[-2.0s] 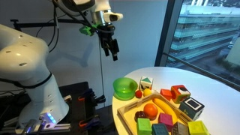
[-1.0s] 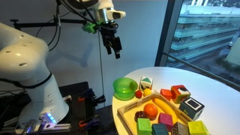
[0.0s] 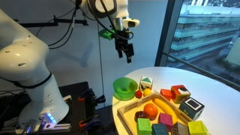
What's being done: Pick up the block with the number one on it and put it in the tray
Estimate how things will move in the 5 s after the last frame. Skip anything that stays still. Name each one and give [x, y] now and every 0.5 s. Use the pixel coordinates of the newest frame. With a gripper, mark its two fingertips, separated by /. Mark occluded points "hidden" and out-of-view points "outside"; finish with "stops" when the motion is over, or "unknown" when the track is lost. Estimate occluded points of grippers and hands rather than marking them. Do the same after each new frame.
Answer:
gripper: [129, 63]/[121, 58] [136, 67]/[128, 62] [140, 74]/[132, 68] [142, 79]/[134, 72] [146, 80]/[136, 74] [146, 80]/[137, 74] [147, 81]/[138, 75] [147, 81]/[138, 75] [147, 82]/[138, 76] [145, 84]/[137, 77] [143, 86]/[135, 79]

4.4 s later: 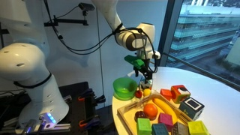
white soft block with teal triangle: [146, 84] [146, 84] [146, 84] [147, 85] [148, 85] [149, 84] [150, 83] stops
gripper: [145, 84]/[137, 77] [144, 85]/[136, 79] [144, 86]/[136, 79] [146, 85]/[138, 79] [144, 86]/[139, 82] [142, 85]/[142, 84] [143, 84]/[143, 84] [146, 79]/[145, 79] [150, 78]/[144, 74] [154, 78]/[144, 72] [158, 79]/[147, 75]

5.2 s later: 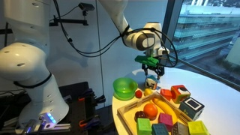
gripper: [158, 80]/[147, 75] [158, 82]/[147, 77] [159, 82]/[147, 78] [157, 84]/[148, 81] [155, 84]/[152, 83] [157, 82]/[157, 82] [161, 78]/[160, 77] [161, 79]/[154, 75] [160, 78]/[149, 71] [156, 78]/[147, 72] [153, 81]/[146, 74]

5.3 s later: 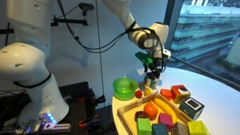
white soft block with teal triangle: [151, 80] [152, 80] [152, 80] [152, 81] [152, 81] [153, 81] [154, 82] [158, 85] [161, 87] [164, 102] [167, 121]
gripper: [153, 80]/[146, 73] [154, 80]/[147, 72] [154, 80]/[147, 73] [154, 81]/[147, 74] [153, 81]/[148, 75] [152, 80]/[150, 78] [153, 78]/[152, 77] [156, 77]/[155, 76] [161, 83]/[159, 82] [163, 97]/[162, 95] [165, 118]/[164, 115]

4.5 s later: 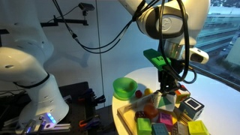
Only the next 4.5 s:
white soft block with teal triangle: [164, 100] [167, 121] hidden hidden hidden [162, 133] stops
gripper: [163, 96]/[161, 94] [165, 116]/[164, 113] outside/[164, 132] outside/[164, 129] outside/[163, 118] [164, 125]/[156, 105] [154, 104]/[147, 89] [148, 84]/[141, 73] [142, 68]/[133, 60] [141, 57]/[132, 51]

